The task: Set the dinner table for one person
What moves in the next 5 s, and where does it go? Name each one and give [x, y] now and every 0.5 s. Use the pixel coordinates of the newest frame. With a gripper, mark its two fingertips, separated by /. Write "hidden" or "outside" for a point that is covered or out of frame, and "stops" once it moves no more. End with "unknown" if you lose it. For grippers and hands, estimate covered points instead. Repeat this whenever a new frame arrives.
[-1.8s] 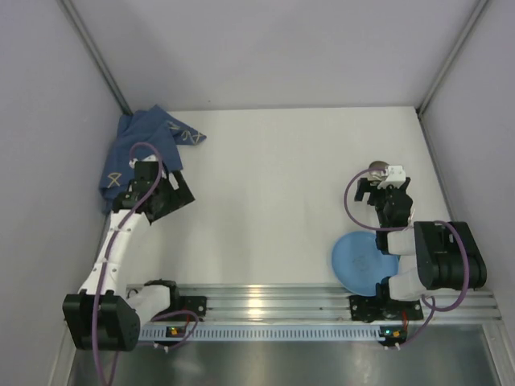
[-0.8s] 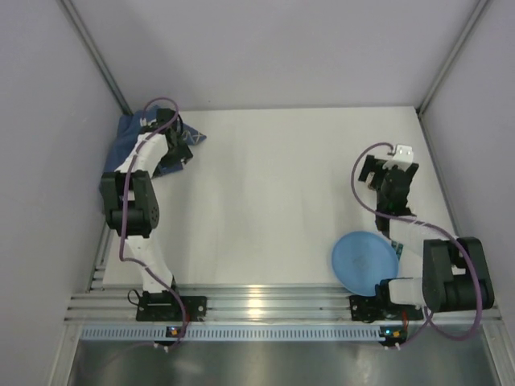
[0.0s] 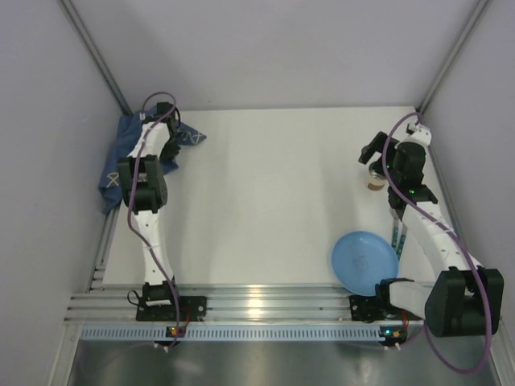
blue cloth placemat: [142, 153] [149, 152] [248, 180] [296, 194] [298, 195] [292, 194] [285, 194] stops
metal cup: [377, 175] [377, 175] [377, 175] [381, 176] [384, 176] [384, 176] [381, 174] [356, 155] [339, 150] stops
robot's left gripper: [165, 163]/[169, 161] [186, 159]/[186, 159] [280, 176]/[305, 176] [243, 161]/[269, 156] [238, 202]/[263, 199] [221, 201]/[245, 195] [223, 173]/[248, 168] [223, 168]/[248, 163] [235, 178]/[260, 175] [286, 197]/[310, 205] [319, 233]/[337, 245]
robot's right gripper: [365, 148]/[390, 159] [362, 152]/[387, 163] [351, 149]/[377, 157] [344, 148]/[370, 155] [366, 134]/[394, 143] [365, 157]/[390, 167] [368, 171]/[368, 171] [344, 145]/[344, 145] [325, 152]/[332, 152] [333, 143]/[359, 146] [359, 185]/[387, 194]

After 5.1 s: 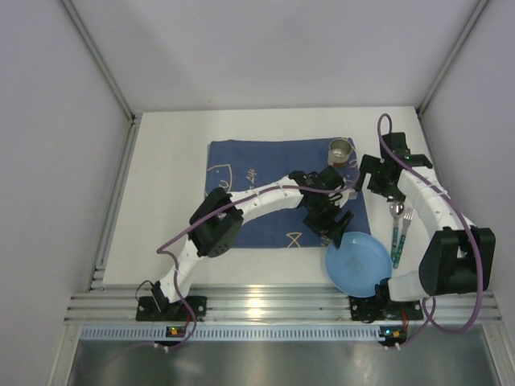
light blue plate: [359, 264] [360, 264] [349, 262] [297, 208] [279, 184] [273, 179] stops
green-handled spoon: [395, 230] [395, 230] [395, 230] [395, 230] [395, 230] [395, 230] [396, 228] [391, 212] [330, 180] [319, 191] [315, 195]
green-handled fork: [402, 238] [402, 238] [402, 238] [402, 238] [403, 238] [405, 239] [414, 242] [421, 248] stops
robot's left gripper: [322, 236]/[339, 247] [328, 250]/[334, 254] [327, 248]/[327, 248] [266, 191]/[266, 191] [251, 181]/[251, 181] [234, 174]/[251, 173] [230, 180]/[247, 178] [229, 178]/[246, 176] [215, 175]/[240, 170] [202, 184]/[228, 178] [201, 187]/[228, 180]
robot's right gripper: [359, 190]/[386, 199] [362, 192]/[389, 201] [362, 192]/[390, 201] [378, 178]/[405, 192] [382, 211]/[404, 227] [380, 225]/[398, 239] [393, 232]/[394, 233] [394, 213]/[395, 213] [329, 179]/[329, 179] [315, 196]/[319, 196] [324, 173]/[345, 177]

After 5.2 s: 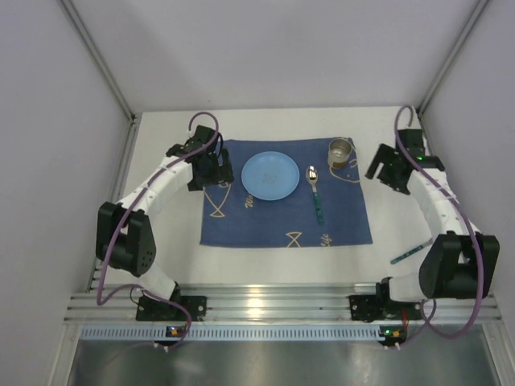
green-handled fork: [421, 248] [421, 248] [417, 240] [409, 220] [372, 145] [345, 138] [337, 142] [304, 157] [233, 170] [231, 182] [228, 190]
robot's left gripper: [204, 189]/[230, 182] [219, 195]/[245, 191] [220, 191]/[246, 188] [221, 189]/[246, 187] [292, 158]/[316, 167] [317, 172]/[335, 177] [327, 173]/[327, 173] [295, 187]/[296, 187] [235, 193]/[236, 192] [232, 208]/[233, 208] [226, 219]/[234, 214]
robot's right gripper: [368, 177]/[390, 187] [414, 228]/[432, 245] [414, 244]/[422, 257] [411, 239]/[411, 239] [370, 136]/[371, 136] [342, 142]/[342, 142] [336, 143]/[336, 143] [316, 130]/[335, 148] [323, 129]/[342, 147] [323, 138]/[342, 155] [326, 142]/[344, 159]

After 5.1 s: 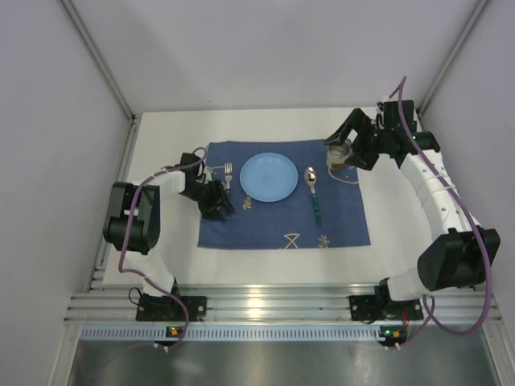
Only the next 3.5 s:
robot's left gripper: [225, 219]/[235, 212] [196, 187]/[220, 179] [166, 201]/[192, 198] [167, 194]/[191, 190] [169, 189]/[193, 186] stops
robot's right gripper: [326, 142]/[345, 160] [329, 143]/[348, 160] [333, 161]/[354, 175] [334, 188]/[358, 196] [358, 196]/[386, 199] [364, 195]/[392, 199] [360, 184]/[387, 185] [356, 182]/[383, 180]

